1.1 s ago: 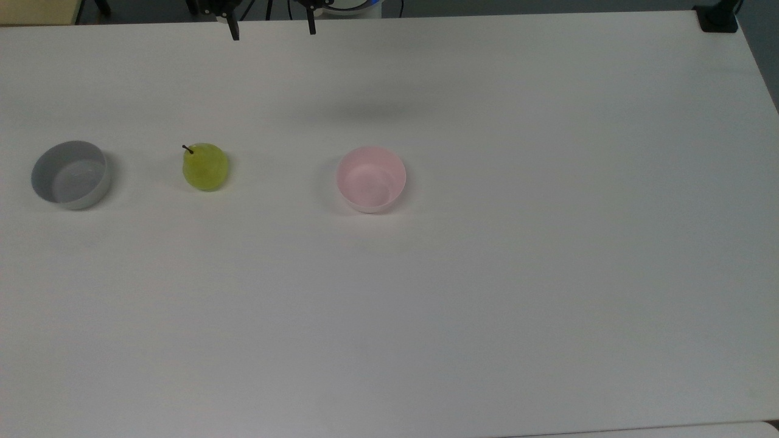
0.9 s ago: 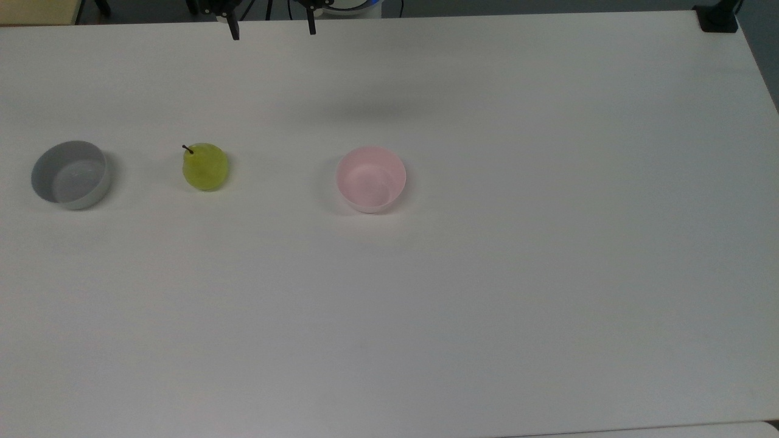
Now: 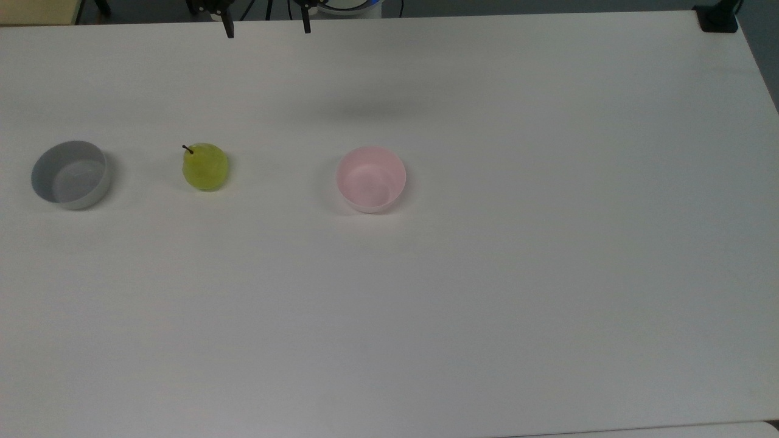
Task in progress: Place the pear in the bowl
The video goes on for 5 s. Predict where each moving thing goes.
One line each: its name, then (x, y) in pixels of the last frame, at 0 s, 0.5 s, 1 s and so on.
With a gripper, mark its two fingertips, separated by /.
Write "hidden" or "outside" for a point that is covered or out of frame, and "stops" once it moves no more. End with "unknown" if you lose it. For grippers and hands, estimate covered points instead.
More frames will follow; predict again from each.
green pear: (206, 167) (206, 167) (206, 167) (206, 167) (206, 167) (206, 167) (206, 164) (206, 144) (215, 95) (218, 52) (268, 42)
black robot gripper: (231, 36)/(308, 32) (195, 37)/(270, 26) (158, 51)/(230, 38) (161, 102)/(227, 92) (166, 143)/(228, 136) (174, 162)/(230, 155) (184, 166)/(224, 161) (183, 147)/(224, 142) (190, 99)/(234, 91) (191, 57)/(238, 49) (239, 45)/(290, 38)

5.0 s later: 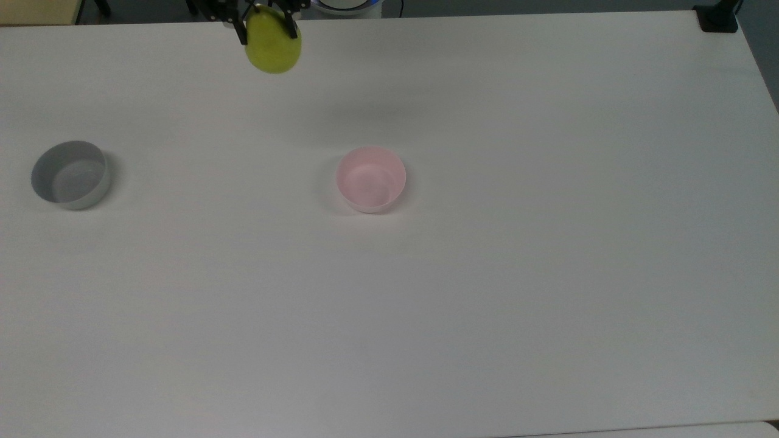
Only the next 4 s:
green pear: (273, 41) (322, 88) (362, 135) (371, 166) (369, 181) stops
black robot gripper: (243, 44)/(295, 38) (299, 91)/(344, 86) (342, 137)/(382, 132) (350, 167)/(391, 162) (346, 180)/(393, 175) (334, 171)/(394, 166) (308, 123)/(374, 119) (259, 55)/(331, 54) outside

